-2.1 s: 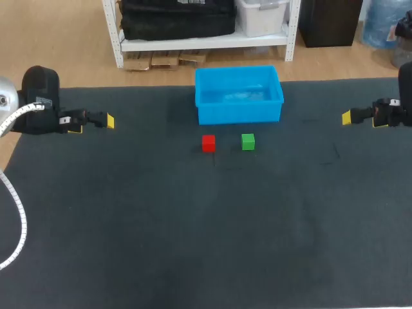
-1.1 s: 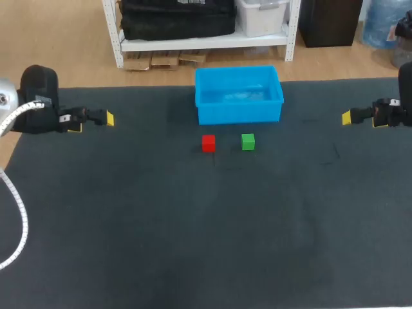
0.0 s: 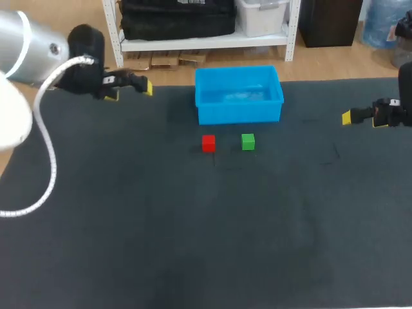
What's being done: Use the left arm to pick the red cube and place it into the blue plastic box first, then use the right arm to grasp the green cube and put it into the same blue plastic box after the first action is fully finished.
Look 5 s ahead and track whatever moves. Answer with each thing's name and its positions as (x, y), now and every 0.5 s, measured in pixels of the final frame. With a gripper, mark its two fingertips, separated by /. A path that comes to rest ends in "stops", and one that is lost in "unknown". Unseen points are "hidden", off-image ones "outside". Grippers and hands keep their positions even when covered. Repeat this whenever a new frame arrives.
robot's left gripper: (117, 97)/(148, 93) (135, 92)/(169, 88) (149, 93)/(185, 90) (163, 92)/(200, 90) (176, 96)/(214, 96) (181, 109)/(218, 108) (184, 117)/(221, 117) (186, 128)/(222, 127) (185, 132)/(220, 131) (188, 138)/(222, 137) (188, 143)/(222, 143)

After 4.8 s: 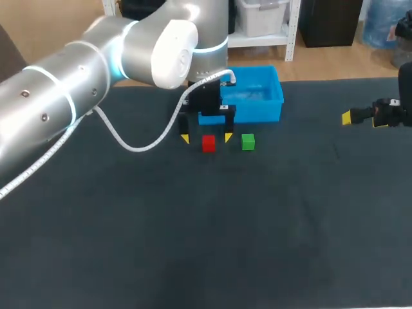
red cube: (209, 144) (209, 144) (209, 144) (209, 144) (208, 143) (207, 142) (205, 133) (203, 122) (203, 112) (205, 97) (210, 78)
robot's left gripper: (188, 141)/(222, 140) (188, 145)/(222, 144) (188, 148)/(222, 147) (188, 151)/(221, 150) (199, 151)/(211, 150) (200, 149)/(211, 149) (198, 140)/(209, 140) (195, 130)/(207, 129) (196, 119)/(208, 118) (196, 105)/(208, 105) (202, 85)/(215, 84)

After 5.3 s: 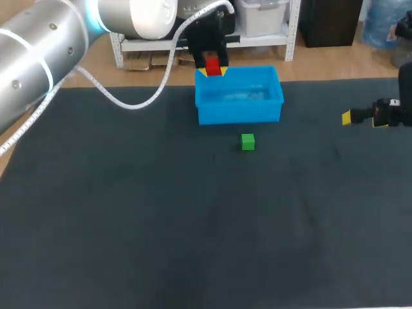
red cube: (213, 67) (210, 50) (213, 49) (216, 50) (217, 52) (217, 56) (218, 63) (218, 70) (218, 72) (218, 76) (216, 85)
robot's left gripper: (207, 75)/(219, 74) (205, 57)/(218, 55) (208, 56)/(220, 54) (212, 56)/(223, 55) (213, 58)/(224, 57) (212, 60)/(224, 59) (213, 68)/(225, 67) (213, 75)/(224, 74) (212, 76)/(223, 76) (208, 75)/(228, 75) (204, 72)/(235, 72)

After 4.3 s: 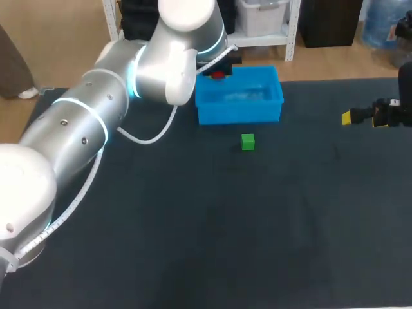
red cube: (218, 73) (217, 81) (215, 90) (214, 97) stops
robot's left gripper: (212, 76)/(224, 75) (203, 74)/(234, 74) (203, 67)/(235, 68) (199, 64)/(231, 66) (195, 60)/(226, 64) (192, 59)/(221, 67) (181, 68)/(208, 77) (174, 75)/(199, 86) (166, 82)/(190, 94) (156, 91)/(178, 103) (153, 100)/(173, 113)

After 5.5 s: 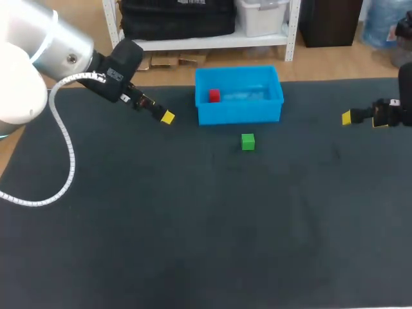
robot's right gripper: (344, 122)/(373, 124) (344, 122)/(373, 124) (344, 122)/(373, 124) (345, 121)/(373, 123) (338, 119)/(367, 122) (321, 117)/(352, 118) (303, 119)/(336, 120) (290, 120)/(325, 119) (281, 118)/(318, 116) (267, 118)/(304, 116) (252, 120)/(289, 117)

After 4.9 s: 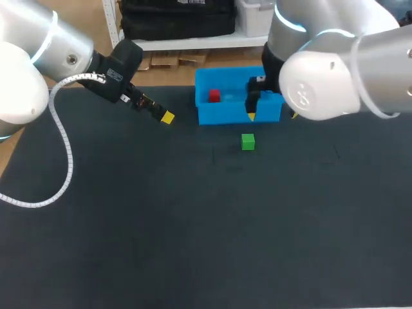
robot's right gripper: (255, 119)/(292, 116) (241, 122)/(278, 118) (232, 126)/(269, 123) (232, 127)/(268, 126) (235, 131)/(270, 130) (233, 138)/(267, 135) (233, 141)/(266, 137) (232, 146)/(265, 142) (232, 150)/(264, 147) (232, 150)/(264, 147) (243, 149)/(254, 148)

